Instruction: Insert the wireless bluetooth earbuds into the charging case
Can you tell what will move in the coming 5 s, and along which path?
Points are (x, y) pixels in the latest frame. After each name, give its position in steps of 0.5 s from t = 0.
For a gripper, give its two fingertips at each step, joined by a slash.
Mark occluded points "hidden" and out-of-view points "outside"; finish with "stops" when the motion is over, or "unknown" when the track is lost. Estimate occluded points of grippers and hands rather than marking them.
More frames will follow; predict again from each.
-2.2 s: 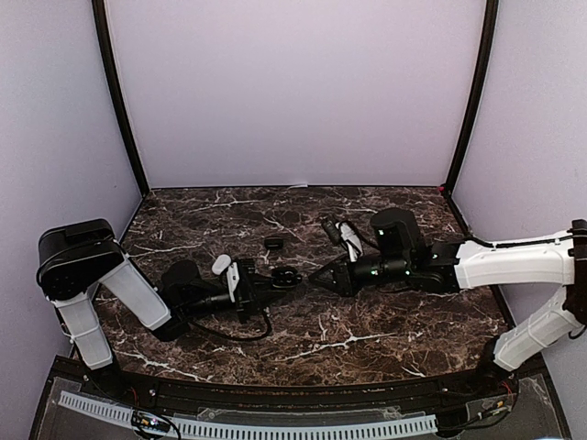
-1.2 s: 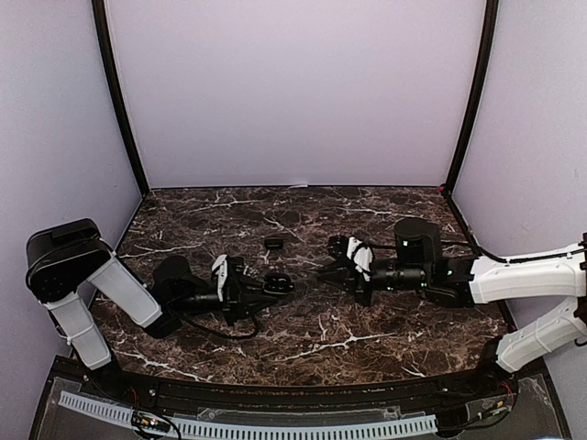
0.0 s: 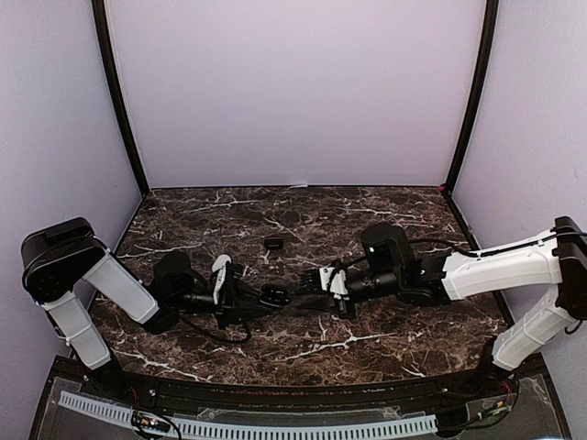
black earbud charging case: (275, 294) (276, 294) (276, 292) (277, 290) (275, 282) (277, 278) (278, 277) (280, 280) (282, 284) (282, 288) (282, 292)
black earbud: (297, 303) (293, 302) (289, 300) (285, 296) (282, 288) (282, 283) (283, 284) (283, 289) (289, 297) (301, 303) (305, 305)
robot's left gripper: (271, 300)/(270, 311) (272, 300)/(271, 311) (273, 299)/(272, 309) (273, 294)/(273, 305) (271, 286)/(272, 296) (273, 283)/(276, 293) (274, 282)/(277, 293) (275, 284)/(278, 295) (276, 287)/(279, 298) (277, 290)/(279, 301) (279, 296)/(280, 308)
robot's right gripper: (297, 308)/(296, 296) (293, 307)/(291, 295) (290, 306)/(289, 296) (289, 302)/(289, 293) (287, 292)/(288, 284) (285, 288)/(288, 281) (282, 289)/(288, 280) (284, 298)/(290, 284) (288, 309)/(295, 286) (302, 309)/(308, 286) (308, 306)/(310, 290)

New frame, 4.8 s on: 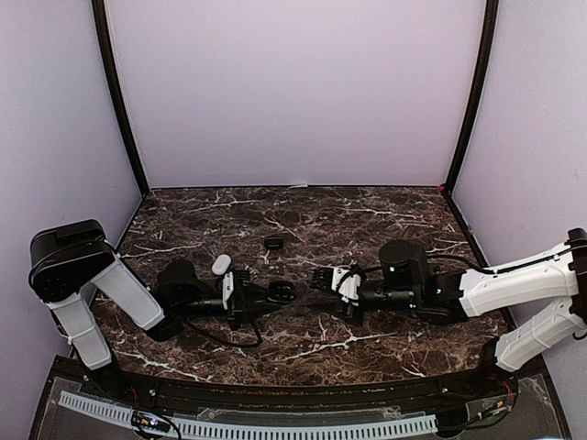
black earbud charging case: (282, 291) (283, 294) (283, 294) (283, 291) (282, 286) (280, 282) (279, 277) (277, 275) (276, 274) (272, 280) (270, 288)
black earbud: (307, 306) (302, 303) (297, 302) (292, 297) (289, 292) (286, 286) (284, 281) (282, 276) (280, 274) (276, 281) (274, 289)
robot's left gripper: (278, 295)/(280, 306) (280, 298)/(280, 309) (280, 298)/(280, 309) (279, 295)/(280, 306) (278, 291)/(280, 302) (277, 286)/(279, 297) (275, 281)/(279, 291) (274, 279)/(279, 289) (273, 278)/(278, 288) (267, 286)/(270, 296) (268, 293)/(270, 304)
robot's right gripper: (308, 306)/(311, 289) (305, 306)/(306, 291) (300, 304)/(300, 292) (296, 302)/(297, 294) (294, 297)/(295, 290) (291, 291)/(293, 285) (288, 285)/(291, 280) (283, 282)/(288, 277) (292, 287)/(305, 276) (346, 254)/(369, 248) (406, 253)/(422, 255)

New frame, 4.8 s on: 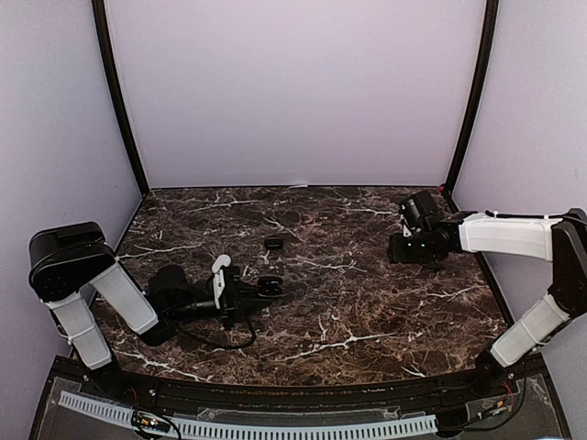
black earbud charging case: (270, 285) (270, 294) (270, 296) (269, 299) (269, 299) (269, 299) (269, 298) (276, 283) (280, 259) (264, 246) (252, 250)
black earbud: (273, 286) (274, 295) (273, 298) (272, 301) (272, 301) (272, 301) (272, 300) (279, 285) (284, 260) (267, 246) (256, 250)
black earbud: (436, 269) (436, 269) (436, 269) (436, 269) (436, 269) (433, 269) (416, 265) (375, 253) (338, 252) (324, 287) (319, 304)
robot's left gripper: (268, 291)/(270, 302) (268, 297)/(270, 309) (267, 301)/(268, 313) (267, 302)/(268, 313) (266, 302)/(268, 313) (266, 302)/(268, 313) (266, 302)/(268, 313) (270, 293)/(272, 304) (287, 265)/(291, 274) (259, 251)/(265, 258) (244, 261)/(250, 267)
robot's right gripper: (390, 253)/(408, 253) (425, 254)/(437, 258) (438, 257)/(446, 261) (436, 266)/(444, 269) (435, 266)/(443, 269) (436, 266)/(441, 267) (420, 260)/(424, 262) (373, 246)/(377, 247) (335, 236)/(339, 235) (325, 293)/(328, 290) (310, 308)/(313, 304)

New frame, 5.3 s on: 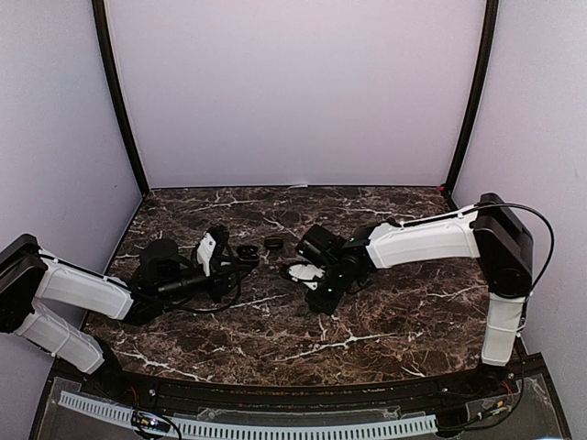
black earbud charging case: (248, 253) (247, 254) (246, 254) (245, 254) (245, 254) (244, 254) (243, 257) (244, 261) stops
black earbud: (251, 253) (251, 254) (250, 254) (249, 254) (248, 254) (248, 254) (247, 257) (247, 261) stops
robot's left gripper: (244, 262)/(250, 269) (244, 263)/(250, 270) (243, 263)/(249, 270) (242, 263)/(248, 270) (242, 263)/(248, 269) (241, 263)/(246, 269) (241, 265)/(246, 272) (241, 268)/(246, 275) stops
robot's right gripper: (313, 309)/(315, 304) (316, 320)/(328, 301) (323, 314)/(335, 298) (327, 300)/(340, 285) (317, 297)/(330, 283) (314, 290)/(328, 277) (335, 311)/(347, 296) (338, 320)/(346, 310) (330, 318)/(337, 309) (321, 313)/(328, 305) (317, 309)/(323, 301)

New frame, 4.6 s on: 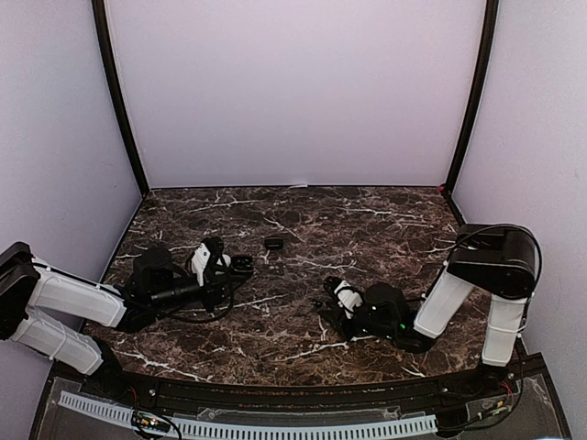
black earbud charging case: (241, 264) (241, 264) (245, 269) (255, 282) (270, 296) (275, 302) (273, 305) (271, 307) (270, 308) hidden hidden
black earbud: (245, 264) (244, 264) (248, 270) (259, 284) (274, 297) hidden hidden hidden hidden hidden hidden
black earbud: (317, 303) (317, 303) (318, 304) (315, 301) (295, 302) hidden hidden hidden hidden hidden hidden
robot's left gripper: (239, 272)/(244, 279) (238, 272)/(243, 279) (238, 272)/(243, 279) (251, 291)/(254, 300) (269, 301)/(269, 311) (273, 308)/(273, 319) (274, 313)/(274, 324) (275, 318)/(275, 328) (276, 319)/(275, 329) (276, 320)/(275, 330) (275, 328)/(273, 337)
robot's right gripper: (319, 312)/(326, 304) (315, 308)/(321, 300) (314, 305)/(318, 301) (317, 301)/(320, 296) (290, 303)/(291, 297) (284, 314)/(285, 308) (281, 316)/(282, 310) (282, 319)/(282, 313) (280, 316)/(281, 310) (280, 318)/(280, 312) (279, 325)/(278, 319)

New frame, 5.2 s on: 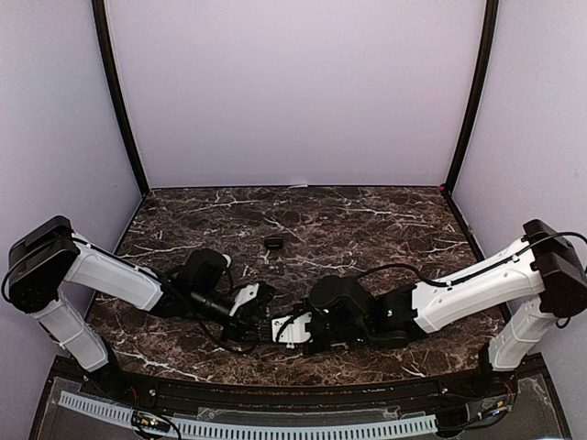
black earbud charging case: hidden hidden hidden hidden hidden hidden hidden (280, 261) (282, 267) (283, 273) (285, 279)
robot's left gripper: (275, 331)/(273, 340) (275, 336)/(272, 345) (275, 337)/(272, 346) (280, 334)/(277, 343) (280, 319)/(278, 329) (275, 293)/(276, 304) (279, 273)/(283, 283) (281, 261)/(286, 271) (281, 265)/(285, 276) (279, 272)/(282, 284) (284, 278)/(285, 291)
robot's right gripper: (278, 328)/(278, 322) (277, 334)/(276, 328) (276, 339)/(274, 329) (278, 347)/(274, 324) (294, 318)/(296, 295) (308, 276)/(313, 272) (291, 267)/(295, 266) (285, 262)/(291, 262) (293, 259)/(299, 259) (316, 256)/(321, 256) (296, 274)/(296, 274)

